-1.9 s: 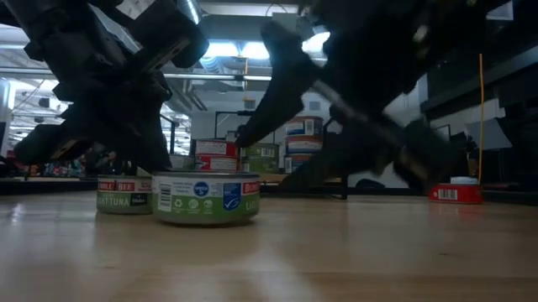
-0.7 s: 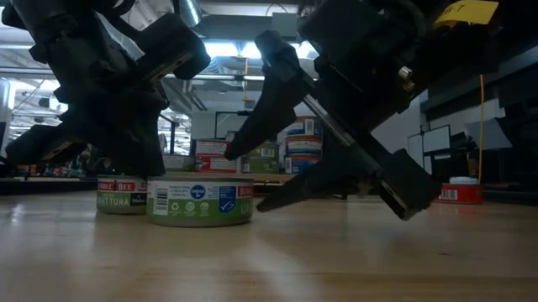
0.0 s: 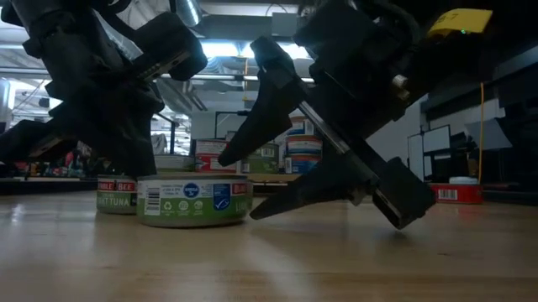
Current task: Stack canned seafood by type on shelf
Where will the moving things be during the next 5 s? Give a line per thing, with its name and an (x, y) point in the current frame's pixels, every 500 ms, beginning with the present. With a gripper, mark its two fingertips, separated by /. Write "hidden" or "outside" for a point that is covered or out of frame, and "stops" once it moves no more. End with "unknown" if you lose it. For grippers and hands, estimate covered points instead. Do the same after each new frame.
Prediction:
green tuna can: (192, 200) (194, 201) (195, 202) (201, 192) (204, 171) (206, 161) (201, 153) (197, 152) (197, 146) (197, 134) (185, 104)
robot's left gripper: (143, 188)/(143, 188) (142, 190)/(142, 190) (151, 181)/(151, 181) (159, 174)/(159, 174) (165, 143)/(165, 143) (167, 141)/(167, 141) (168, 140)/(168, 140) (155, 147)/(164, 139) (143, 149)/(163, 123) (144, 52)/(153, 15) outside
robot's right gripper: (252, 213)/(222, 164) (250, 212)/(221, 165) (250, 213)/(221, 165) (255, 212)/(226, 163) (255, 207)/(227, 158) (247, 198)/(222, 149) (238, 183)/(219, 141) (237, 175)/(224, 147) (239, 175)/(227, 149) (240, 163)/(231, 140) (213, 120)/(209, 101)

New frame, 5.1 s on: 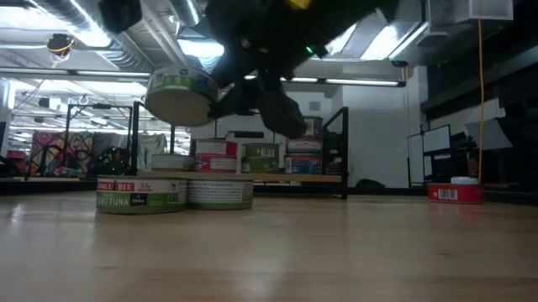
green tuna can: (182, 96) (205, 87) (210, 89) (212, 91) (213, 91) (214, 91) (208, 88) (203, 85) (201, 82) (189, 97) (178, 115)
robot's left gripper: outside outside (203, 20)/(201, 15) (206, 31)/(207, 28) (208, 35)/(209, 34) (211, 48)/(207, 58) (204, 60)/(198, 72) (202, 70)/(196, 82) (201, 72)/(197, 79) (189, 86)/(185, 94) (180, 103)/(177, 111)
robot's right gripper: (213, 114)/(208, 96) (228, 98)/(224, 87) (233, 96)/(229, 87) (233, 97)/(230, 88) (233, 97)/(229, 88) (235, 99)/(232, 90) (228, 96)/(226, 87) (219, 90)/(218, 82) (217, 89)/(216, 78) (228, 92)/(227, 75) (277, 115)/(275, 105)

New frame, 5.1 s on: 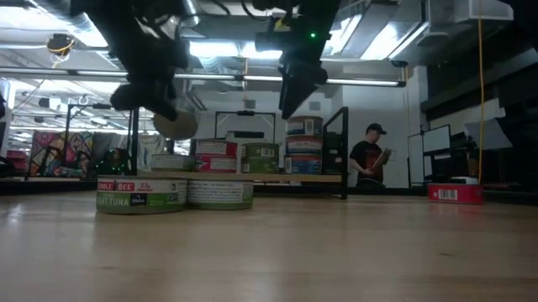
green tuna can: (176, 119) (172, 135) (172, 139) (173, 141) (173, 142) (174, 143) stops
robot's left gripper: (180, 110)/(176, 118) (177, 128)/(172, 137) (175, 134)/(170, 144) (179, 136)/(170, 150) (180, 137)/(172, 152) (184, 139)/(175, 152) (183, 138)/(173, 151) (199, 109)/(193, 121) (194, 95)/(193, 86) (163, 118)/(141, 107) (160, 169)/(140, 181)
robot's right gripper: (284, 118)/(281, 110) (308, 142)/(303, 133) (322, 145)/(321, 136) (316, 143)/(316, 135) (316, 144)/(315, 137) (316, 144)/(314, 138) (317, 145)/(314, 138) (317, 144)/(312, 141) (308, 130)/(299, 134) (281, 96)/(265, 94) (268, 80)/(254, 79)

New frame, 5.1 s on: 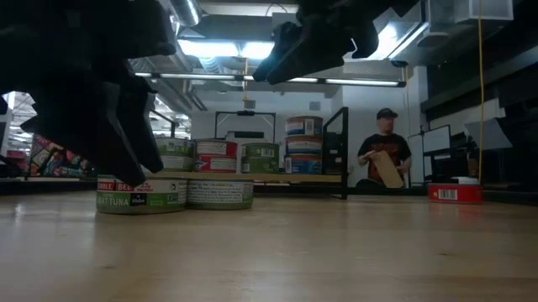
green tuna can: (141, 195) (141, 195) (146, 195) (153, 194) (158, 189) (164, 182) (173, 176) (176, 173) (174, 172) (176, 171) (174, 167)
green tuna can: (219, 194) (219, 194) (222, 194) (227, 194) (231, 194) (235, 194) (242, 194) stops
robot's left gripper: (159, 170)/(140, 181) (145, 177)/(128, 188) (142, 186)/(131, 196) (145, 190)/(141, 194) (155, 186)/(155, 186) (176, 160)/(176, 160) (187, 145)/(187, 145) (189, 140)/(189, 140) (191, 139)/(191, 139) (203, 121)/(205, 117) (186, 129)/(174, 135)
robot's right gripper: (268, 80)/(254, 79) (269, 81)/(255, 80) (269, 81)/(255, 80) (264, 135)/(250, 129) (233, 166)/(216, 146) (218, 180)/(207, 150) (214, 174)/(206, 145) (204, 178)/(201, 148) (203, 178)/(201, 162) (205, 178)/(203, 162) (202, 174)/(202, 161)

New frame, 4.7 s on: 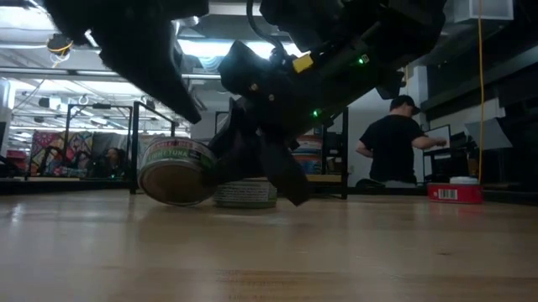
green tuna can: (177, 171) (172, 164) (167, 157) (169, 161) (168, 163) (168, 146) (170, 124) (171, 114) (173, 119) (175, 124) (177, 127)
robot's left gripper: (200, 120)/(197, 118) (186, 129)/(171, 137) (171, 135)/(155, 146) (171, 145)/(160, 153) (168, 146)/(158, 154) (176, 111)/(171, 120) (176, 92)/(174, 103) (174, 111)/(172, 120) (177, 119)/(174, 128) stops
robot's right gripper: (205, 178)/(203, 163) (194, 164)/(196, 152) (189, 158)/(193, 147) (192, 162)/(195, 150) (196, 172)/(201, 148) (239, 137)/(239, 113) (257, 131)/(254, 111) (257, 131)/(254, 111) (257, 132)/(253, 112) stops

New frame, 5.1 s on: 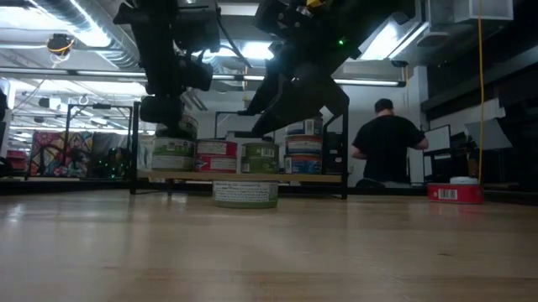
green tuna can: (245, 194) (245, 194) (245, 194) (245, 194) (245, 194) (245, 194) (245, 194) (244, 194) (234, 188) (226, 185) (218, 183)
robot's left gripper: (179, 121)/(177, 132) (171, 122)/(166, 135) (173, 121)/(170, 134) (179, 112)/(176, 125) (221, 94)/(226, 95) (237, 127)/(234, 132) (234, 178)/(230, 190) (233, 184)/(232, 188) (233, 176)/(233, 176) (224, 164)/(224, 164) (225, 160)/(225, 160)
robot's right gripper: (256, 133)/(249, 114) (256, 133)/(250, 115) (256, 133)/(250, 115) (265, 141)/(257, 122) (300, 163)/(282, 142) (315, 171)/(293, 150) (309, 169)/(285, 150) (307, 173)/(284, 154) (276, 165)/(260, 145) (268, 182)/(255, 158) (256, 192)/(249, 165)

